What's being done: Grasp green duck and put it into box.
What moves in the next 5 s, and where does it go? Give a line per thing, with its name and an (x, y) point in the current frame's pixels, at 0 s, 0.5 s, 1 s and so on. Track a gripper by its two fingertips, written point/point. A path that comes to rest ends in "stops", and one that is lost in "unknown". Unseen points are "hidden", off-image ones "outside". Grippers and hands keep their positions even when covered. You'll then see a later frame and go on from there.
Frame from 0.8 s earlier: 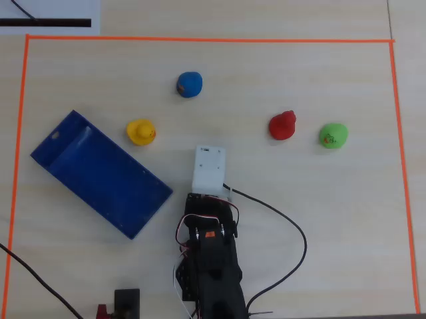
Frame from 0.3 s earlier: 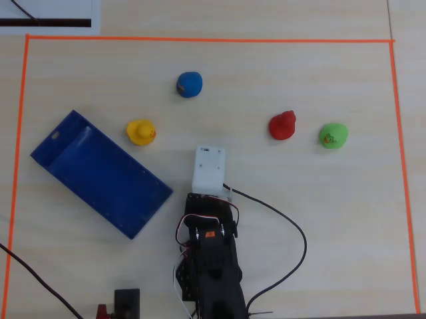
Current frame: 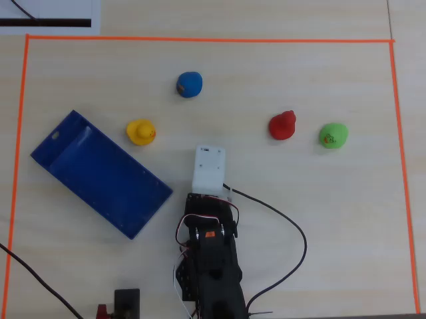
gripper: (204, 198)/(204, 198) (204, 198)/(204, 198) (204, 198)/(204, 198) (204, 198)/(204, 198) (205, 198)/(205, 198) (299, 130)/(283, 115) (404, 150)/(387, 122) (360, 172)/(344, 146) (371, 156)/(357, 127) (350, 141)/(334, 115) (345, 134)/(329, 109)

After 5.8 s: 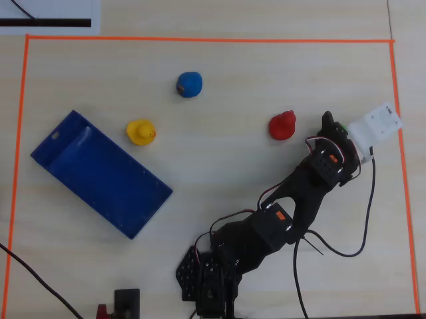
green duck: (333, 136) (333, 136) (333, 136) (333, 136) hidden hidden hidden hidden (135, 200) stops
gripper: (347, 140)/(332, 115) (345, 141)/(330, 117) (341, 144)/(324, 122) (338, 147)/(325, 129) (341, 144)/(339, 140) (260, 112)/(257, 108) (116, 190)/(111, 189) (124, 180)/(93, 175) (202, 122)/(201, 122) (208, 154)/(208, 154) (209, 197)/(209, 197)

